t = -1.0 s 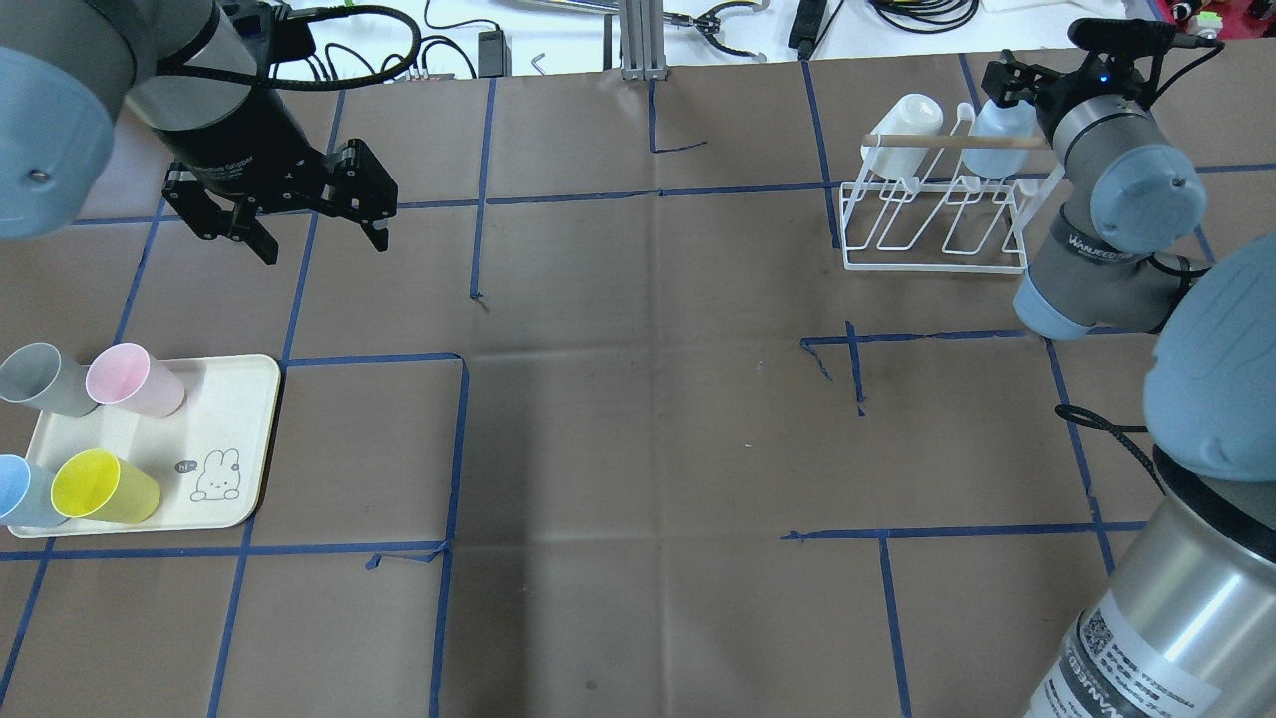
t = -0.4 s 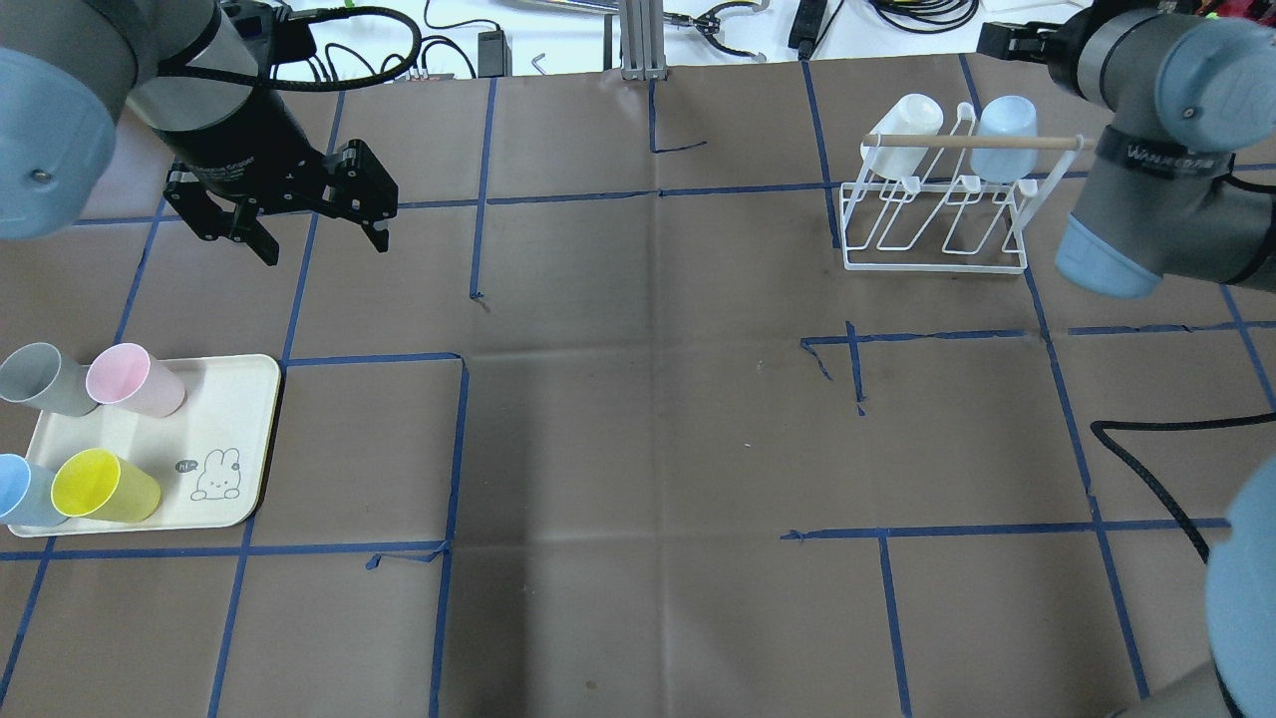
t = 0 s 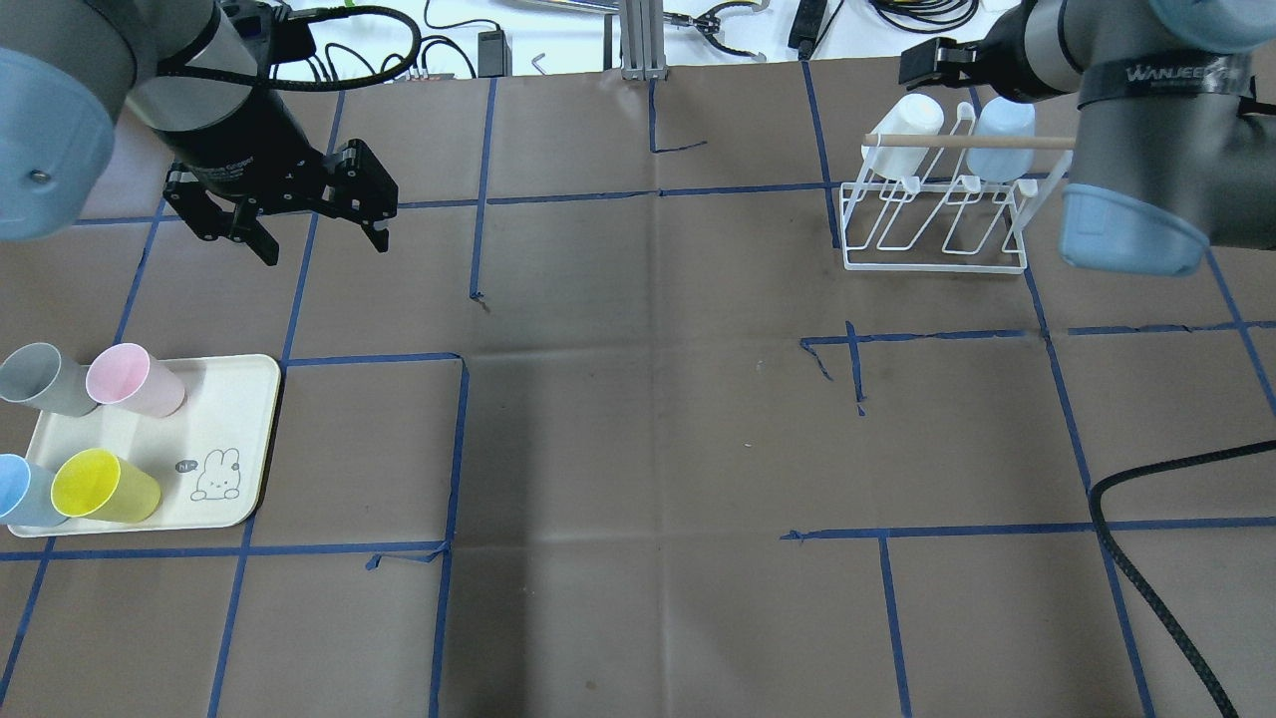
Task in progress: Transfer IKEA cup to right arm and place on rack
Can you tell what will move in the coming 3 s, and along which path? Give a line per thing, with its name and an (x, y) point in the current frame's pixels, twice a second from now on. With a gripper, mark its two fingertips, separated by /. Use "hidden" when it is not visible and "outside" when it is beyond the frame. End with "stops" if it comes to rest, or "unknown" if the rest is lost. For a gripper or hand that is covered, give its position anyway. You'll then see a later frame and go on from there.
robot's right gripper: (914, 82)/(1002, 87) (869, 182)/(965, 189) (877, 249)/(982, 258) (877, 259)/(988, 266) (873, 260)/(983, 266) stops

